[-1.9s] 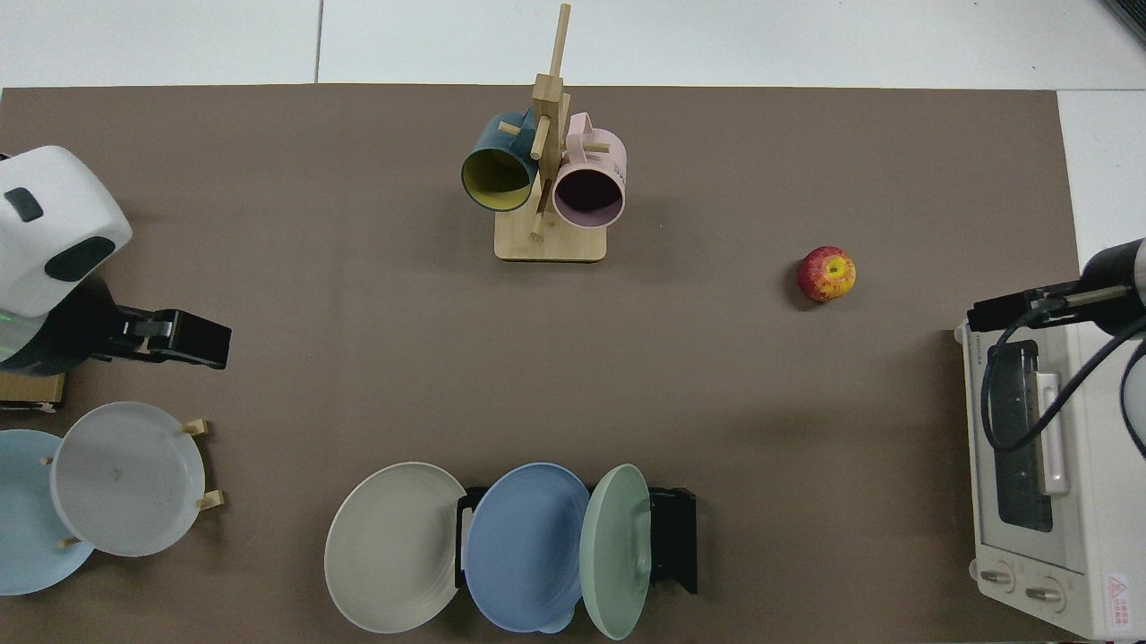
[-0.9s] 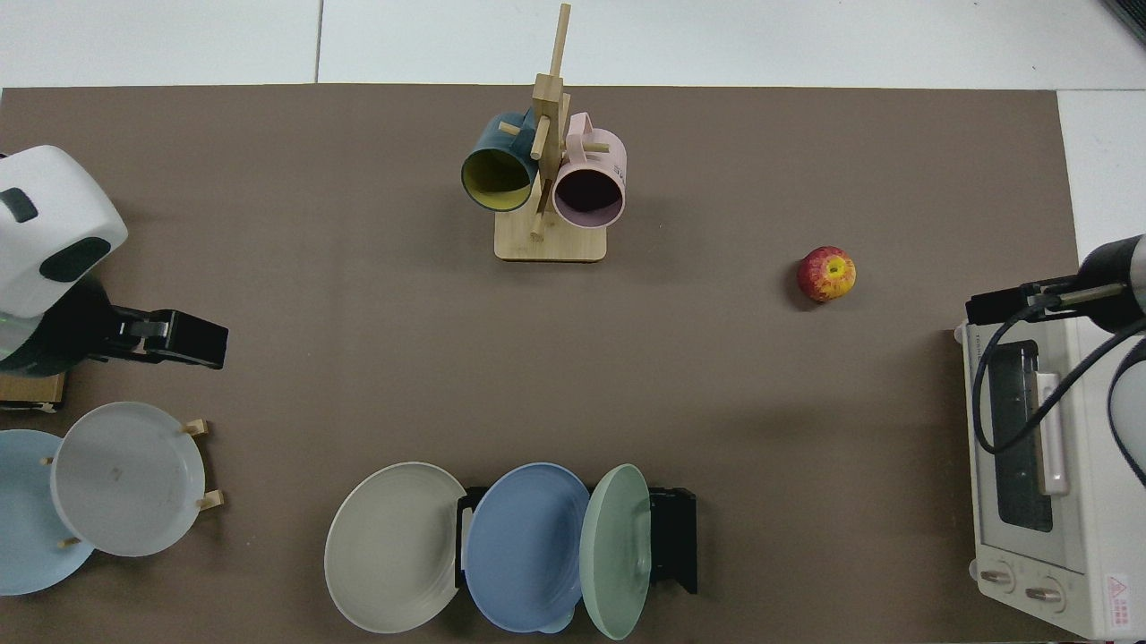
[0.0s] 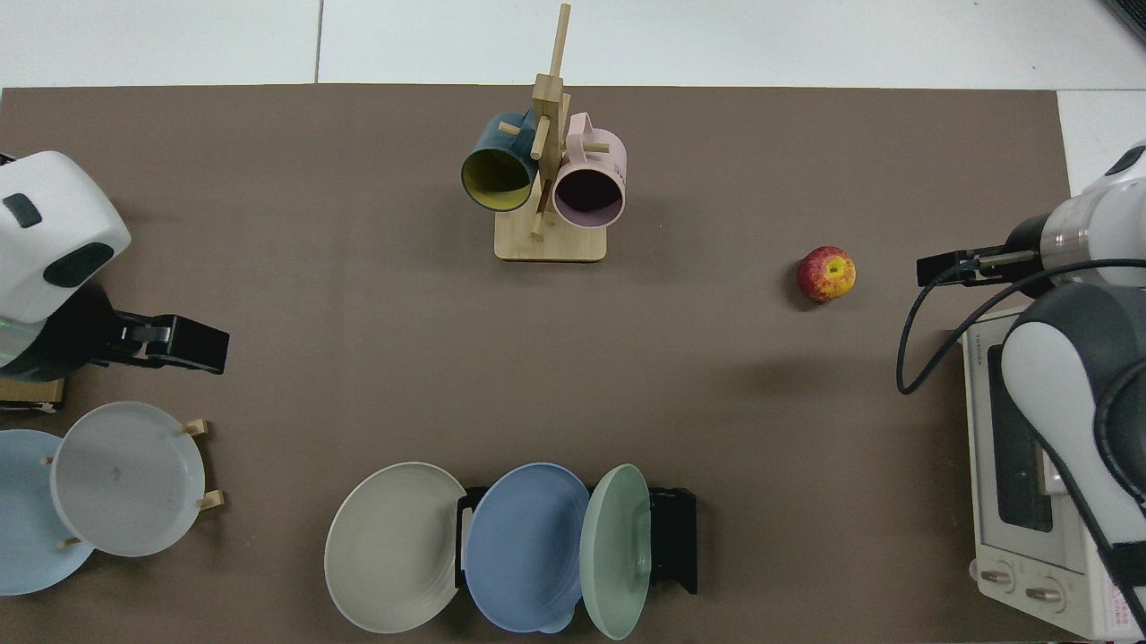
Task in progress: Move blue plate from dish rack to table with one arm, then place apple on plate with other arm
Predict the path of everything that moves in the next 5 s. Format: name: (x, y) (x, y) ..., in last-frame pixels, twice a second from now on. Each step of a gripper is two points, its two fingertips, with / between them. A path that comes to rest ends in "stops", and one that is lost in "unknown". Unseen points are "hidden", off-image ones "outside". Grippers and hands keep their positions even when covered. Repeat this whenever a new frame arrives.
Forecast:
blue plate: (528, 547) (528, 547) (528, 547) (528, 547) (529, 547) (535, 547) (528, 532) (469, 425) (449, 348) (493, 333) (528, 344)
red-yellow apple: (825, 274) (825, 274) (825, 274) (831, 269) (820, 276) (822, 275) (822, 272) (833, 268) (840, 244) (933, 275) (927, 306)
robot's left gripper: (216, 362)/(108, 356) (265, 412)/(168, 398) (393, 474)/(315, 453) (497, 528)/(427, 503) (531, 541)/(464, 521) (518, 537)/(491, 530) (501, 517)/(491, 515) (432, 416)/(420, 416) (407, 336)/(399, 337) (455, 328)/(448, 330) (496, 342)/(489, 344)
robot's right gripper: (1004, 272)/(923, 278) (927, 285)/(857, 291) (895, 278)/(829, 288) (864, 270)/(804, 285) (866, 251)/(805, 267) (852, 265)/(793, 279) (849, 267)/(792, 281) (847, 265)/(803, 275) (851, 240)/(806, 249) (941, 265)/(890, 272) (952, 309)/(900, 314)

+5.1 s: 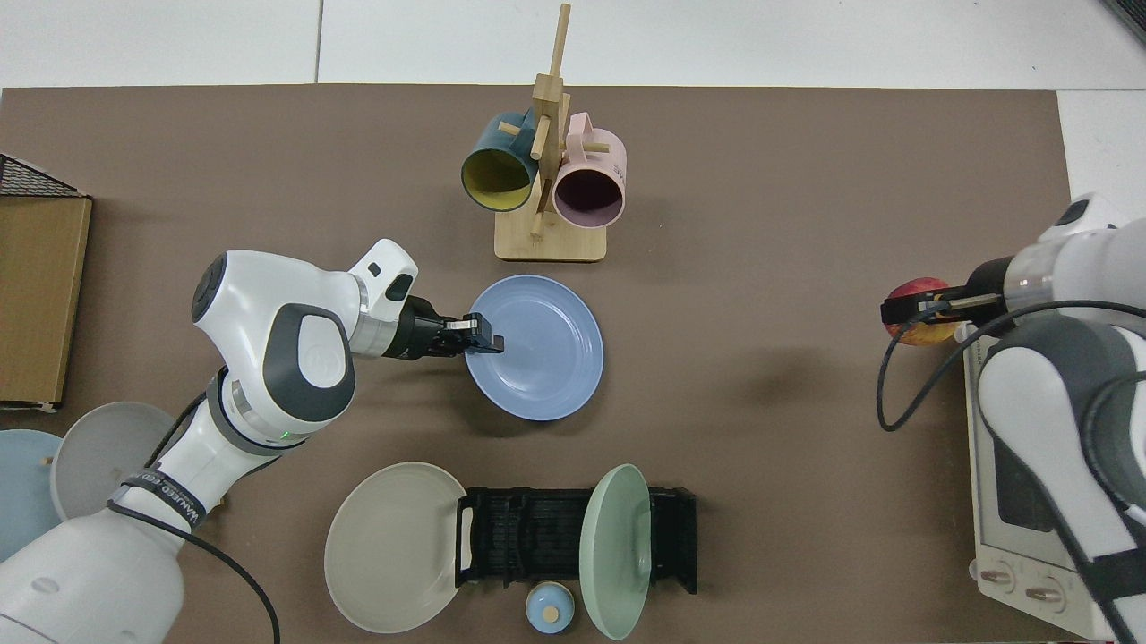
blue plate: (534, 347) (556, 357) stops
red-yellow apple: (920, 311) (779, 340) (696, 366) (626, 364) (573, 363) hidden (553, 365) (553, 387) stops
robot's left gripper: (502, 345)/(495, 347) (510, 353)/(493, 355) (482, 345)/(458, 343) (402, 321)/(359, 313) (330, 334)/(240, 319) (259, 350)/(152, 337) (254, 343)/(146, 329) (230, 343)/(121, 333) (225, 346)/(116, 343) (208, 347)/(97, 345) (207, 347)/(96, 346)
robot's right gripper: (927, 311)/(875, 315) (781, 343)/(726, 343) (723, 365)/(668, 360) (663, 357)/(610, 356) (586, 359)/(539, 367) (580, 363)/(534, 373) (585, 364)/(530, 376) (627, 334)/(561, 342) (771, 317)/(694, 319) (909, 330)/(829, 345) (1039, 340)/(961, 364)

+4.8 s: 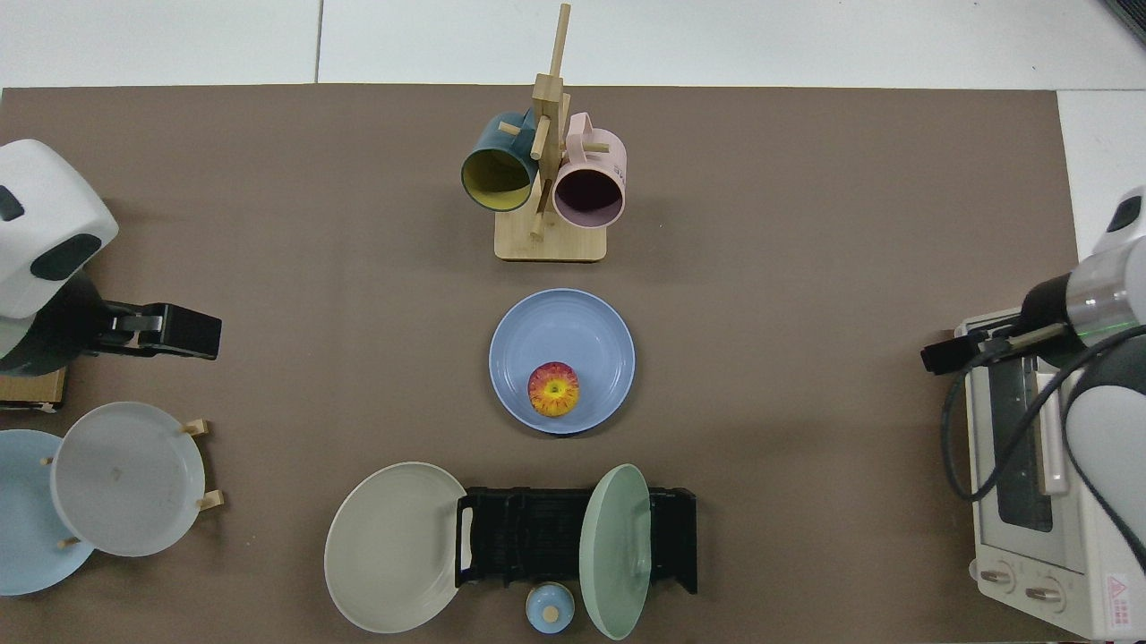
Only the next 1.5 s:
robot's left gripper: (208, 347)/(97, 345) (181, 344)/(69, 346) stops
robot's right gripper: (1005, 339)/(926, 361) (1041, 341)/(962, 363) (1023, 322)/(939, 339) (1026, 311)/(941, 327)

